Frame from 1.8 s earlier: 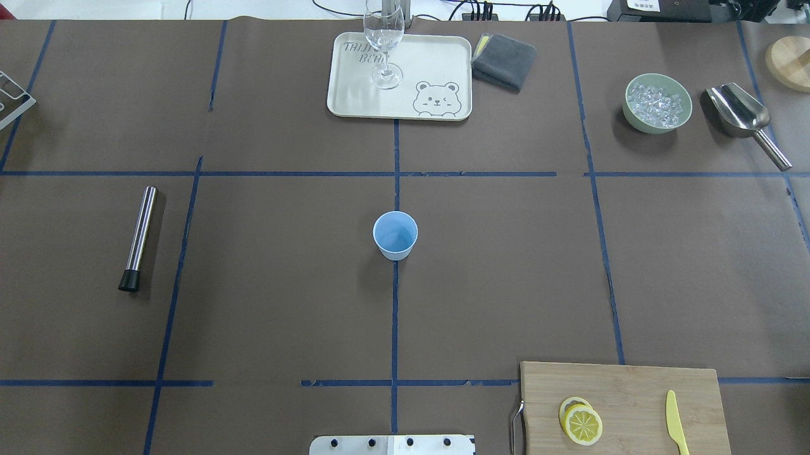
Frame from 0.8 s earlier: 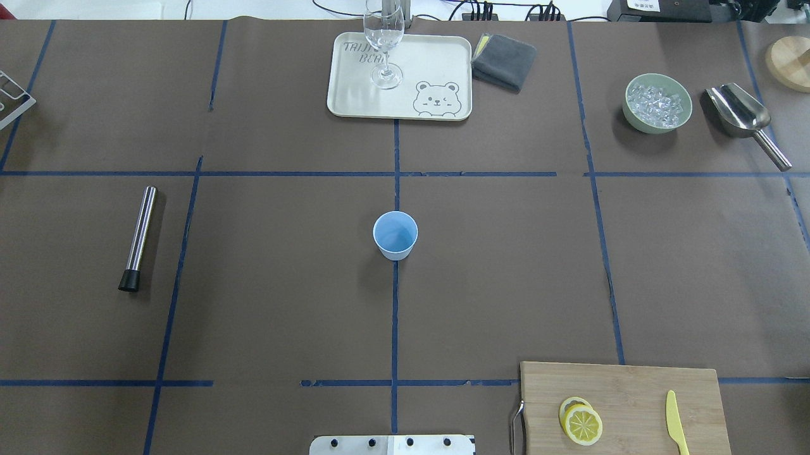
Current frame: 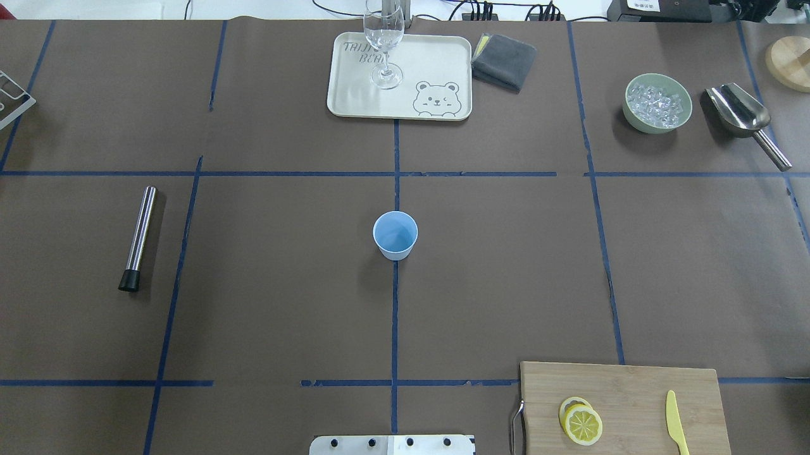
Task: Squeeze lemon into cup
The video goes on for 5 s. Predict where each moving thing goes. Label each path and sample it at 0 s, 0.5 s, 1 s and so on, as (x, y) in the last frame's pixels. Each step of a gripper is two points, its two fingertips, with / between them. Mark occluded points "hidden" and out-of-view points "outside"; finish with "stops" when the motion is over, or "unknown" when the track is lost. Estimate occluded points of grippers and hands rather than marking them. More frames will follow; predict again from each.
robot's right gripper: outside (793, 209)/outside (679, 270)/(733, 265) (604, 338)/(660, 338) (571, 391)/(626, 391) (550, 406)/(603, 404) (552, 413)/(605, 410) (555, 415)/(603, 413) (558, 415)/(597, 413) stops

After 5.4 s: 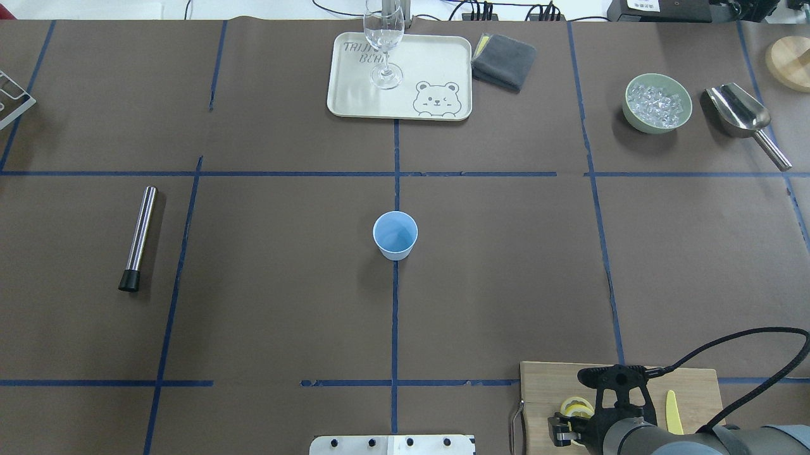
lemon slice: (582, 426) (577, 414) (572, 402) (560, 384) (518, 344) (472, 297) (421, 243) (394, 223) (396, 226) (395, 236) (395, 239)
lemon slice: (580, 421) (538, 420) (496, 418) (463, 417) (459, 415) stops
robot's right gripper: (557, 420)/(596, 417) (556, 417)/(590, 415) (555, 405)/(578, 404) (561, 381)/(573, 382) (527, 341)/(534, 341) (472, 283)/(480, 283) (414, 224)/(422, 225) (393, 209)/(399, 210) (387, 212)/(407, 214) (370, 209)/(420, 214) (375, 201)/(428, 204)

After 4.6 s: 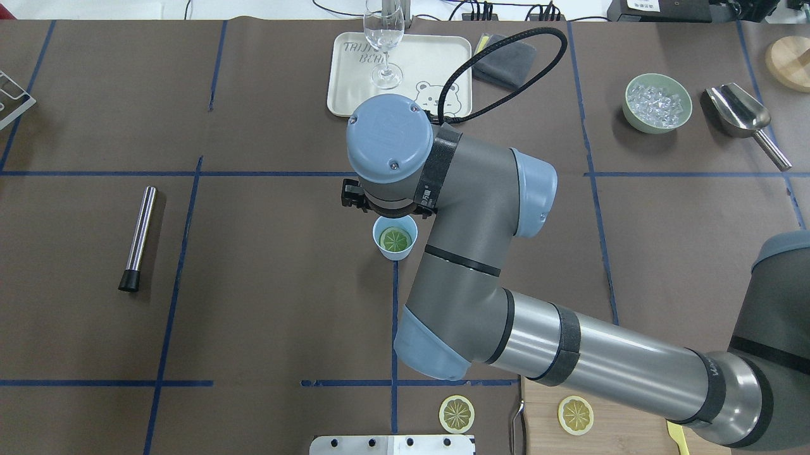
robot's left gripper: outside outside outside outside outside (57, 83)/(95, 105) (99, 166)/(139, 178) (129, 207)/(158, 208) (129, 214)/(156, 216) (140, 208)/(167, 211) (147, 202)/(160, 204)
robot's right gripper: (368, 208)/(421, 214) (384, 195)/(438, 197) (489, 161)/(541, 154) (673, 146)/(722, 127) outside outside outside outside stops

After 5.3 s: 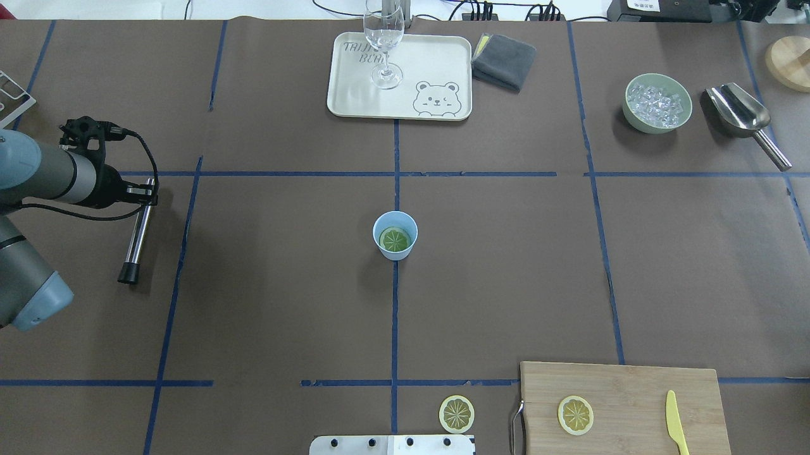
steel muddler with black tip: (139, 231) (161, 196) (183, 161) (212, 123) (274, 81) (358, 105) (385, 135) (388, 156) (388, 172) (389, 184) (389, 194)
robot's left gripper: (143, 197)/(156, 198) (141, 171)/(154, 172) (156, 130)/(170, 131) (216, 77)/(227, 81) (277, 29)/(286, 36) (360, 60)/(370, 68) (382, 97)/(393, 106) (385, 122)/(395, 132) (386, 137)/(397, 146) (390, 154)/(401, 163) (386, 163)/(397, 171)

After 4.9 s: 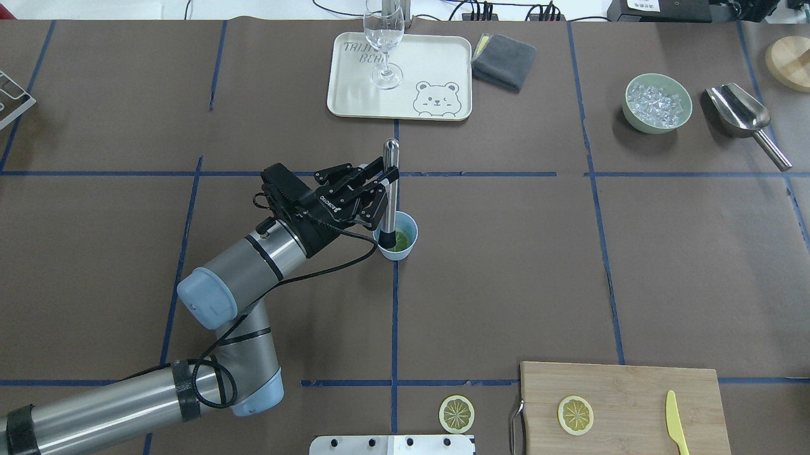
steel muddler with black tip: (389, 193) (390, 190) (398, 163) (376, 126) (324, 117) (250, 142) (186, 176) (135, 207) (120, 219) stops
robot's left gripper: (387, 162)/(398, 170) (388, 162)/(399, 170) (394, 129)/(407, 139) (383, 80)/(396, 90) (337, 76)/(350, 85) (262, 103)/(274, 111) (189, 141)/(203, 145) (134, 173)/(148, 175) (122, 185)/(136, 187) (121, 187)/(137, 189) (104, 169)/(153, 180)

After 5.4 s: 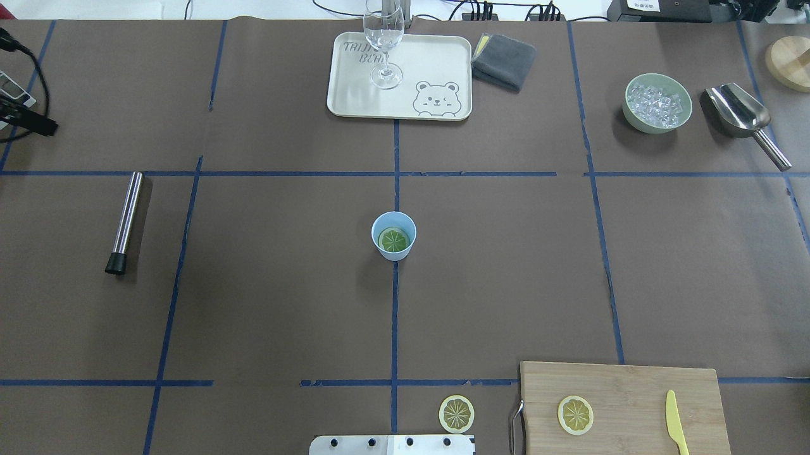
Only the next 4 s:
robot's left gripper: (2, 107)/(53, 129) outside outside outside outside outside stops

